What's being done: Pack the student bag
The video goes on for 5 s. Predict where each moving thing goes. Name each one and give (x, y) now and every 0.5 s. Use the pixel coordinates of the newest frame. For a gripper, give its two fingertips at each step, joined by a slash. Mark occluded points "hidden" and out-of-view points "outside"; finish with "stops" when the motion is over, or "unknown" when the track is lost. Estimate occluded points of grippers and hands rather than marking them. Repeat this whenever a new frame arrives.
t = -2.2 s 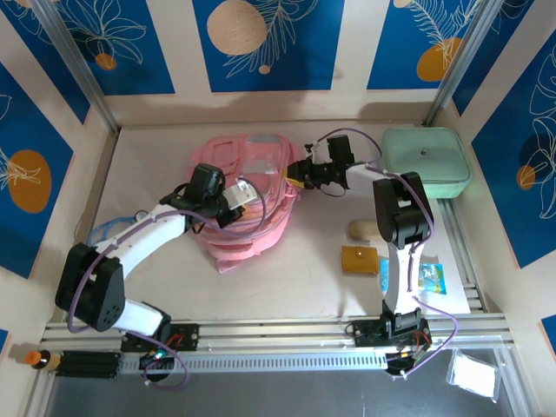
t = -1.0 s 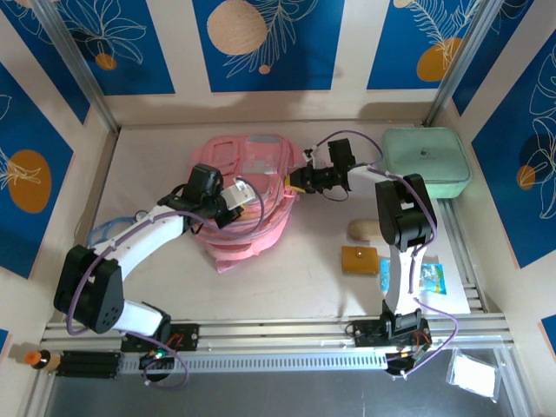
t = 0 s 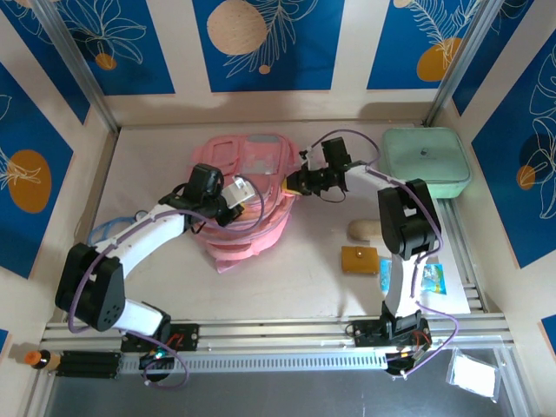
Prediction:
pink backpack: (246, 196) (245, 196) (245, 195) (245, 195) (245, 190) (247, 187) (249, 185) (249, 185) (248, 185) (244, 184) (243, 184)
robot's left gripper: (240, 205)/(241, 206) (240, 206)/(241, 206) (240, 205)/(241, 206) (240, 205)/(241, 205) (243, 196)/(243, 197) (251, 192)/(251, 192) (254, 187)/(254, 187) (254, 187)/(254, 188) (251, 187)/(255, 191) (231, 190)/(244, 191) (244, 219)/(256, 217)
robot's right gripper: (283, 188)/(284, 189) (276, 209)/(279, 210) (276, 210)/(281, 210) (279, 209)/(280, 209) (278, 214)/(278, 214) (266, 218)/(266, 218) (284, 203)/(294, 203) (282, 179)/(293, 190) (265, 172)/(276, 187) (263, 184)/(266, 187) (261, 184)/(264, 187)

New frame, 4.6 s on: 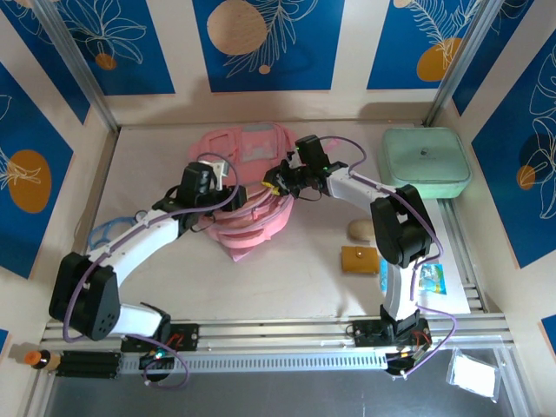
pink backpack: (243, 184) (242, 184) (242, 184) (241, 184) (240, 185) (244, 188) (254, 189) (263, 188) (267, 185) stops
robot's left gripper: (231, 194)/(245, 194) (246, 220)/(258, 218) (251, 218)/(260, 215) (253, 216)/(256, 215) (252, 216)/(252, 216) (238, 223)/(239, 223) (229, 224)/(229, 224) (256, 224)/(257, 224) (271, 222)/(272, 222) (267, 222)/(267, 222) (250, 222)/(250, 222)
robot's right gripper: (263, 184)/(266, 187) (261, 184)/(264, 187) (260, 183)/(262, 187) (258, 184)/(260, 187) (257, 184)/(260, 187) (263, 187)/(265, 190) (282, 186)/(284, 189) (280, 192)/(289, 205) (283, 189)/(292, 202) (287, 193)/(288, 196) (291, 188)/(292, 190)

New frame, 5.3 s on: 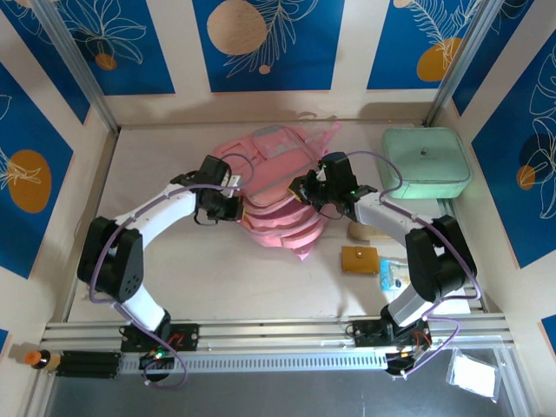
pink backpack: (270, 185) (266, 183) (259, 181) (256, 180) stops
wooden brush: (375, 230) (375, 230) (375, 230) (375, 230) (375, 230) (375, 228) (363, 223) (353, 217) (351, 210) (347, 204) (340, 199)
robot's left gripper: (239, 216)/(240, 216) (228, 198)/(228, 198) (182, 187)/(200, 186) (171, 181)/(202, 177) (182, 178)/(212, 175) (184, 178)/(214, 175) (185, 179)/(214, 176) (190, 181)/(219, 178) (195, 182)/(223, 179) (247, 188)/(266, 196) (262, 198)/(273, 207)
robot's right gripper: (291, 188)/(292, 189) (289, 181)/(291, 183) (267, 190)/(276, 196) (325, 206)/(347, 219) (349, 216)/(370, 238) (359, 219)/(379, 242) (353, 218)/(367, 232) (337, 214)/(353, 225) (337, 211)/(353, 220) (337, 207)/(351, 215) (335, 200)/(348, 209)

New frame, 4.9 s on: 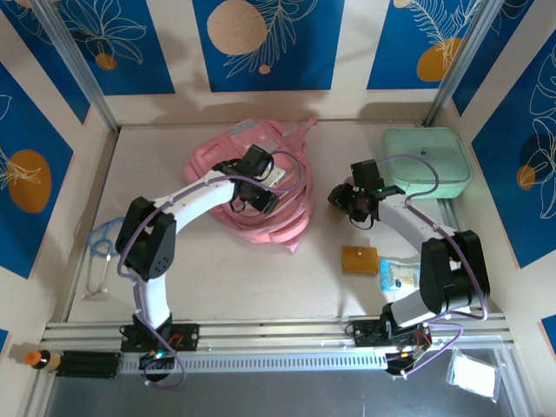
pink backpack: (254, 180) (257, 182) (261, 183) (265, 185) stops
wooden brush: (342, 199) (329, 196) (315, 194) (301, 191) (290, 184) (279, 176) hidden hidden hidden hidden hidden
robot's left gripper: (261, 197)/(272, 206) (265, 199)/(270, 205) (262, 187)/(263, 188) (267, 161)/(268, 161) (265, 153)/(266, 153) (265, 150)/(265, 151) (265, 151)/(266, 151) (272, 156)/(273, 156) (249, 184)/(269, 186) (214, 209)/(229, 198) (223, 205)/(234, 192)
robot's right gripper: (335, 200)/(348, 209) (334, 200)/(347, 209) (328, 196)/(340, 205) (295, 190)/(306, 198) (273, 163)/(285, 178) (282, 174)/(288, 181) (268, 165)/(270, 168) (310, 170)/(318, 182) (322, 177)/(338, 193) (302, 182)/(320, 196) (301, 181)/(318, 195)

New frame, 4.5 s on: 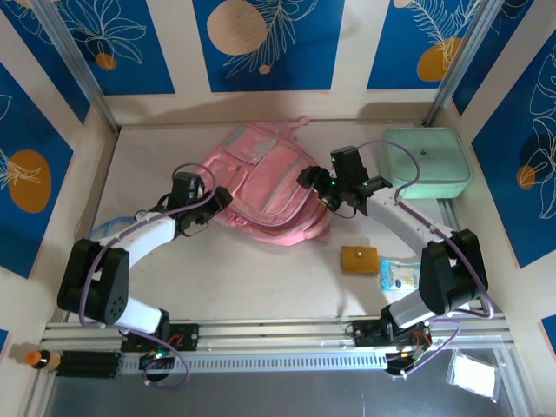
pink backpack: (268, 183) (267, 183) (267, 183) (266, 182) (265, 181) (268, 177) (279, 175) stops
robot's left gripper: (214, 209)/(229, 198) (223, 205)/(234, 192) (229, 196)/(233, 191) (228, 188)/(230, 187) (229, 191)/(230, 189) (235, 190)/(236, 189) (254, 193)/(255, 191) stops
robot's right gripper: (302, 182)/(320, 196) (301, 181)/(318, 195) (301, 186)/(319, 199) (287, 190)/(307, 200) (280, 181)/(297, 189) (292, 172)/(314, 179) (269, 205)/(279, 209) (265, 206)/(273, 209) (268, 204)/(274, 206) (272, 207)/(274, 207) (301, 216)/(303, 217)

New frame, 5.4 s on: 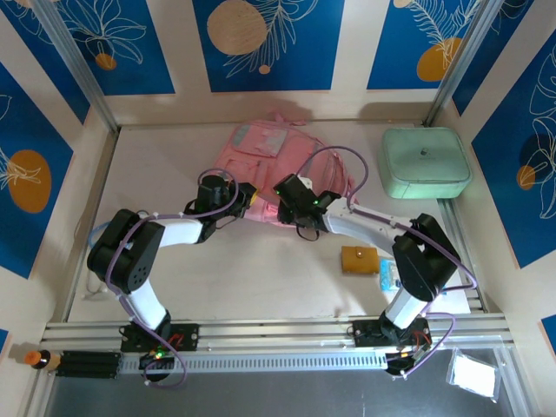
pink backpack: (282, 175) (282, 175) (282, 175) (281, 175) (275, 173) (263, 171) (258, 171) (259, 171) (256, 171) (248, 173) (246, 172)
robot's left gripper: (256, 191)/(257, 189) (256, 191)/(257, 189) (256, 191)/(257, 190) (253, 191)/(254, 189) (242, 191)/(244, 185) (228, 199)/(232, 188) (239, 197)/(242, 190) (241, 193)/(241, 192) (238, 193)/(238, 192) (203, 202)/(207, 191) (206, 204)/(209, 193)
robot's right gripper: (286, 212)/(295, 213) (280, 215)/(290, 216) (281, 212)/(287, 213) (292, 215)/(293, 215) (300, 213)/(300, 213) (255, 208)/(255, 208) (248, 210)/(249, 210) (268, 213)/(268, 212) (297, 197)/(297, 197) (254, 202)/(255, 202) (235, 202)/(235, 202)

